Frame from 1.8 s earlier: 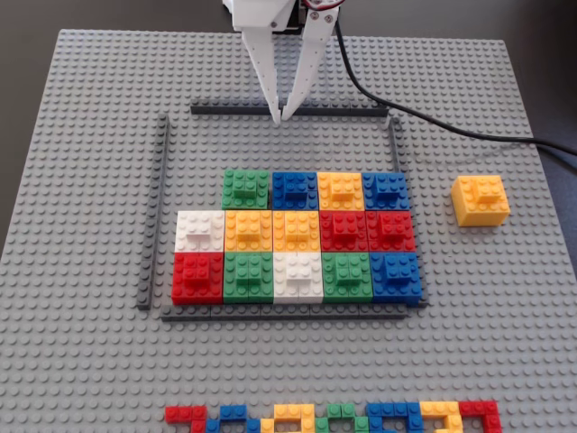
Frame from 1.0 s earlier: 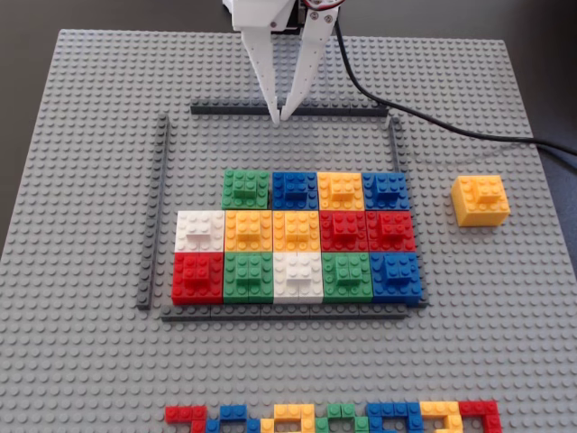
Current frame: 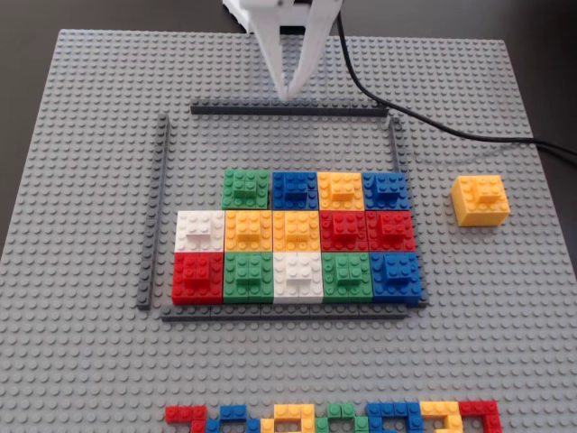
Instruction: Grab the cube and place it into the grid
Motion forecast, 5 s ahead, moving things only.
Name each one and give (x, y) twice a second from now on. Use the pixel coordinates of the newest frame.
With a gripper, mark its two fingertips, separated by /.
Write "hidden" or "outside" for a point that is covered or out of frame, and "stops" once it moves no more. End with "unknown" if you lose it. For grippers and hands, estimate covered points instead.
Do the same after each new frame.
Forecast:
yellow brick cube: (481, 200) (481, 200) (481, 200) (481, 200) (481, 200) (481, 200) (481, 200) (481, 200) (481, 200) (490, 188) (503, 167)
white gripper: (283, 100)/(291, 97) (329, 49)/(336, 44) (389, 32)/(397, 27) (446, 52)/(454, 47) (487, 94)/(497, 88) (495, 140)/(523, 134) (479, 170)/(532, 165) (475, 184)/(536, 179) (476, 190)/(535, 185) (482, 178)/(535, 173) (494, 156)/(540, 150)

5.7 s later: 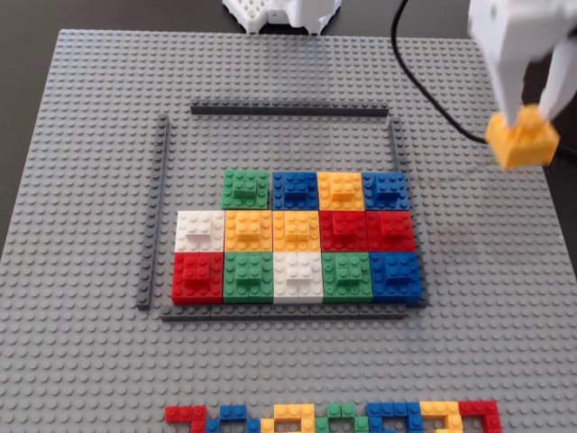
yellow brick cube: (522, 138) (461, 74) (335, 69) (226, 83) (192, 135) (189, 173) (198, 188) (200, 190) stops
white gripper: (510, 124)/(545, 118) (446, 58)/(482, 50) (319, 51)/(360, 48) (209, 61)/(247, 65) (175, 120)/(211, 122) (172, 157)/(206, 159) (181, 174)/(215, 175) (181, 183)/(221, 184) (181, 191)/(227, 194) (180, 197)/(230, 199) (175, 194)/(226, 197)

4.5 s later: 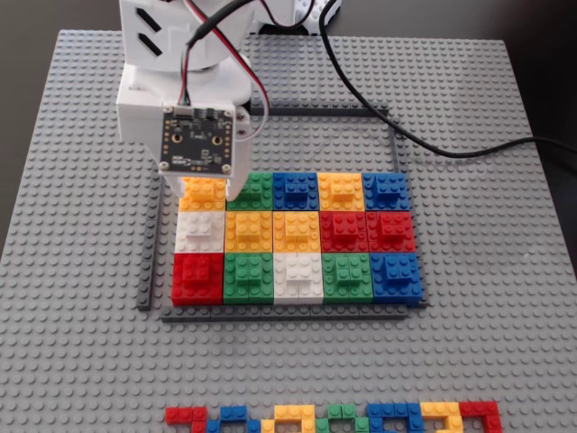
white gripper: (180, 197)/(230, 199) (175, 194)/(226, 197) (197, 152)/(223, 154) (261, 80)/(274, 78) (291, 50)/(299, 46) (290, 86)/(297, 81) (288, 119)/(296, 115) (285, 125)/(292, 121) (280, 123)/(288, 120) (279, 118)/(286, 115) (278, 116)/(285, 113)

